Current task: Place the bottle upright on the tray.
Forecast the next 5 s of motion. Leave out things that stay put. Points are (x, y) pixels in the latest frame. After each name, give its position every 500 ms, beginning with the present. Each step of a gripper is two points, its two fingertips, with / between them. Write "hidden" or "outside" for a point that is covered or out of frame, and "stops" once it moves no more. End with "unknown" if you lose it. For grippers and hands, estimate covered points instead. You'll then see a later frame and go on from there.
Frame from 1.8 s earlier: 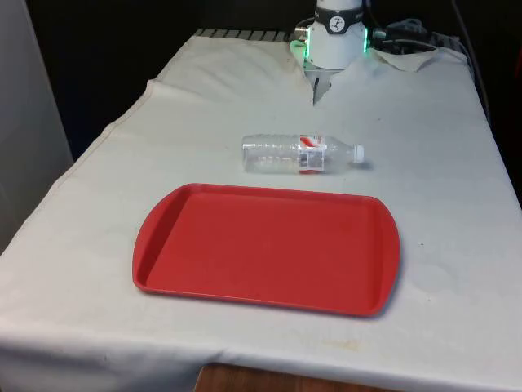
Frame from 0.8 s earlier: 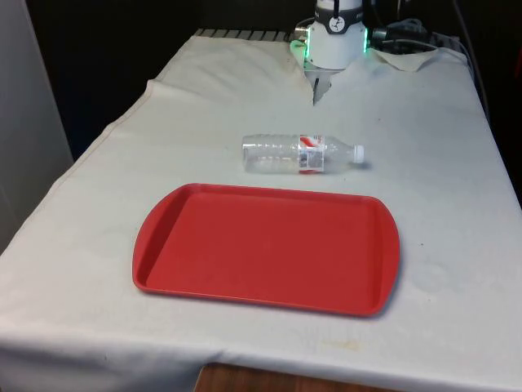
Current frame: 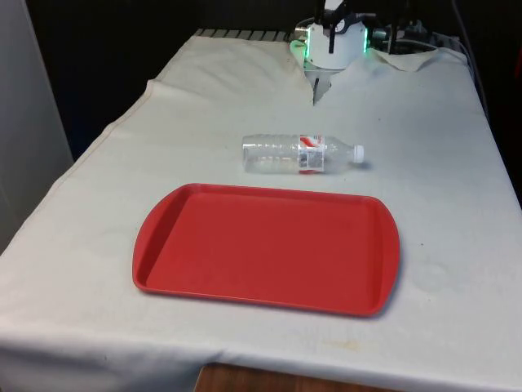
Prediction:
black two-finger gripper: (331, 52)/(390, 53) (328, 74)/(385, 74) (323, 91)/(378, 92) (307, 95)/(361, 97) (291, 98)/(344, 101) (277, 101)/(328, 106) (268, 106)/(319, 112) (258, 106)/(308, 113) (252, 106)/(301, 111) (249, 106)/(297, 110) (251, 107)/(296, 109)

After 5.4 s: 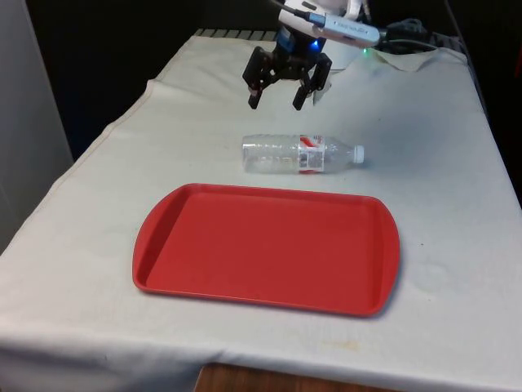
black two-finger gripper: (253, 108)/(297, 109) (259, 110)/(300, 109) (263, 112)/(302, 109) (267, 115)/(303, 109) (271, 116)/(303, 109) (279, 119)/(307, 108) (289, 121)/(311, 108) (297, 123)/(313, 107) (301, 126)/(313, 108) (306, 128)/(313, 109) (302, 131)/(306, 108)

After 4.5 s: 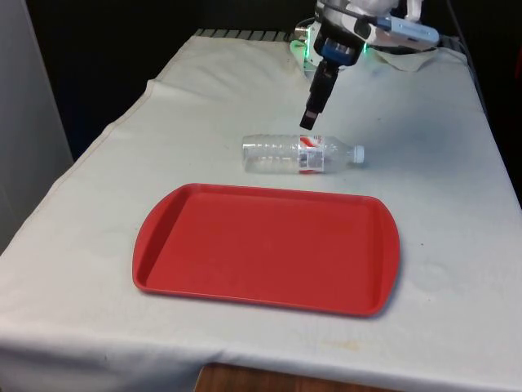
black two-finger gripper: (306, 128)/(313, 109) (302, 131)/(306, 108) (300, 133)/(302, 107) (302, 134)/(302, 109) (305, 141)/(306, 116) (308, 147)/(309, 124) (305, 146)/(306, 122) (306, 151)/(307, 127) (309, 157)/(309, 133) (310, 160)/(310, 135) (311, 164)/(310, 138)

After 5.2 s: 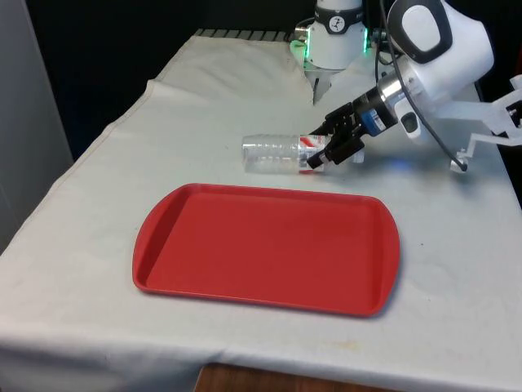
clear plastic bottle: (299, 154) (298, 152) (298, 145) (297, 136) (296, 122) (294, 110) (292, 96) (289, 80) (285, 63) (281, 43) (277, 23)
black two-finger gripper: (311, 165)/(311, 139) (305, 162)/(307, 144) (305, 153)/(306, 141) (304, 144)/(305, 132) (303, 129)/(303, 118) (301, 118)/(302, 107) (299, 102)/(300, 92) (297, 87)/(298, 78) (294, 69)/(295, 61) (290, 49)/(291, 42) (285, 28)/(288, 23)

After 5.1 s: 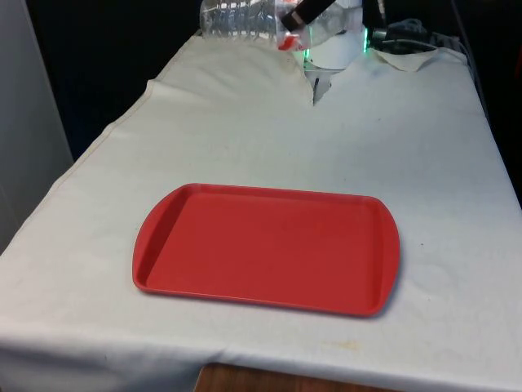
clear plastic bottle: (275, 20) (272, 9) (275, 12) (281, 23) (288, 33) (297, 45) (304, 57) (311, 67) (318, 76) (325, 85) (317, 95)
black two-finger gripper: (285, 24)/(287, 19) (284, 9)/(286, 6) (285, 13)/(288, 9) (288, 24)/(292, 19) (293, 36)/(298, 29) (301, 46)/(306, 39) (309, 56)/(315, 48) (315, 66)/(322, 57) (321, 75)/(329, 65) (326, 84)/(336, 73) (317, 96)/(330, 84)

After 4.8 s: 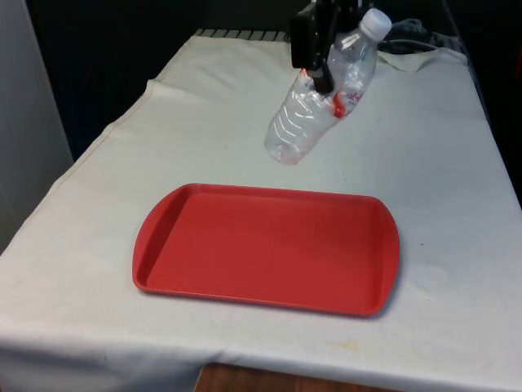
clear plastic bottle: (325, 91) (305, 101) (297, 112) (295, 121) (302, 125) (304, 131) (291, 142) (279, 154) (271, 166) (268, 174) (268, 176)
black two-finger gripper: (325, 91)/(337, 80) (305, 102)/(319, 90) (295, 113)/(312, 101) (292, 122)/(311, 109) (296, 127)/(317, 114) (298, 132)/(319, 119) (284, 143)/(306, 130) (273, 154)/(295, 142) (265, 165)/(287, 153) (261, 172)/(282, 160) (263, 174)/(283, 162)

